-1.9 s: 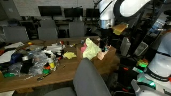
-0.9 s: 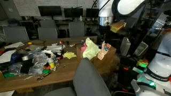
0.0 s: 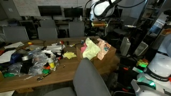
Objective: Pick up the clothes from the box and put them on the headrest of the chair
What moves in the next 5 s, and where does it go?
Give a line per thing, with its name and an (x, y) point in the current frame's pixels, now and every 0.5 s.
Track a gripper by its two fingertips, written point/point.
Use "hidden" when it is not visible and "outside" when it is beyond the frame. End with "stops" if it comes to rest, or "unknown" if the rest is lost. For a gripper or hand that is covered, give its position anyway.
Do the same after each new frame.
pale yellow cloth: (91, 50) (91, 50) (91, 50) (91, 50) (91, 50) (91, 50) (90, 50) (90, 49) (91, 47) (95, 47) (99, 52)
gripper: (94, 36)/(87, 37) (92, 34)/(85, 33) (91, 37)/(84, 37) (91, 40)/(85, 40) (92, 41)/(87, 41) (91, 41)/(87, 41) (88, 43)/(88, 43) (88, 40)/(88, 40) (90, 35)/(89, 35) (93, 34)/(93, 35) (95, 38)/(94, 38)

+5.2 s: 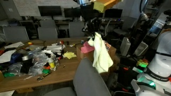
pale yellow cloth: (101, 54) (101, 56) (98, 63) (98, 73) (98, 84) (96, 80) (97, 77) (98, 76) (99, 76) (97, 79) (95, 82)
gripper: (95, 39)/(95, 40) (94, 40)/(94, 41) (93, 41)/(92, 42) (93, 59)/(93, 60) (95, 75)/(95, 76) (93, 67)/(93, 67) (99, 58)/(99, 59) (104, 60)/(104, 60) (105, 59)/(104, 60) (106, 55)/(102, 61) (104, 46)/(96, 52)

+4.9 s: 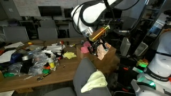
gripper: (105, 49)/(98, 56) (103, 39)/(94, 42) (101, 37)/(93, 37) (97, 40)/(90, 38) (99, 46)/(92, 43) (101, 50)/(94, 48) (102, 54)/(95, 52) (103, 55)/(96, 54) (102, 56)/(95, 54) (102, 56)/(95, 54) (100, 56)/(96, 55)

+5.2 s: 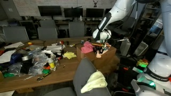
peach printed shirt: (103, 49) (103, 50) (102, 49) (102, 49) (101, 49) (98, 50) (97, 48) (98, 48) (98, 50) (98, 55) (96, 60)
gripper: (99, 55)/(97, 55) (99, 55)/(98, 55) (98, 53)/(97, 53) (98, 51)/(97, 51) (97, 47)/(96, 47) (96, 39)/(95, 39) (98, 30)/(97, 30) (100, 27)/(99, 27) (101, 29)/(99, 29) (99, 40)/(97, 41) (90, 51)/(89, 53)

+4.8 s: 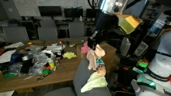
peach printed shirt: (97, 59) (94, 62) (91, 64) (89, 66) (88, 68) (89, 78) stops
gripper: (94, 49)/(93, 50) (86, 53)/(85, 55) (80, 55)/(78, 57) (76, 61)/(74, 62) (76, 63)/(74, 64) (79, 64)/(75, 67) (83, 57)/(74, 62) (87, 45)/(79, 46) (93, 35)/(85, 35) (98, 32)/(90, 32) (94, 33)/(87, 33)

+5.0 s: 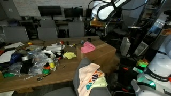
pink cloth: (88, 48) (88, 48) (88, 48) (88, 48) (88, 48) (88, 48) (87, 48) (87, 48) (86, 48) (86, 46) (86, 43)
gripper: (94, 33)/(87, 33) (91, 37)/(84, 37) (91, 40)/(84, 40) (91, 42)/(85, 42) (91, 44)/(84, 43) (91, 45)/(85, 45) (90, 47)/(86, 47) (89, 47)/(88, 47) (87, 46)/(87, 46) (86, 41)/(86, 41) (88, 36)/(88, 36)

